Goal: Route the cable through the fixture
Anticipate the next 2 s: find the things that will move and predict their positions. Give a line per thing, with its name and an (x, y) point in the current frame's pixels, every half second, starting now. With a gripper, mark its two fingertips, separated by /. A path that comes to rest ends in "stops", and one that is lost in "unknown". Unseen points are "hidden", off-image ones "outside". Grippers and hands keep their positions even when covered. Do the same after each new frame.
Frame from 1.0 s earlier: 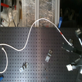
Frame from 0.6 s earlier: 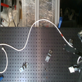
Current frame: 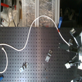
white cable with red band: (29, 32) (30, 31) stops
robot's right gripper: (73, 48)/(73, 48) (68, 45)/(68, 44) (66, 45)/(66, 44) (63, 45)/(63, 44) (60, 44)/(60, 44)

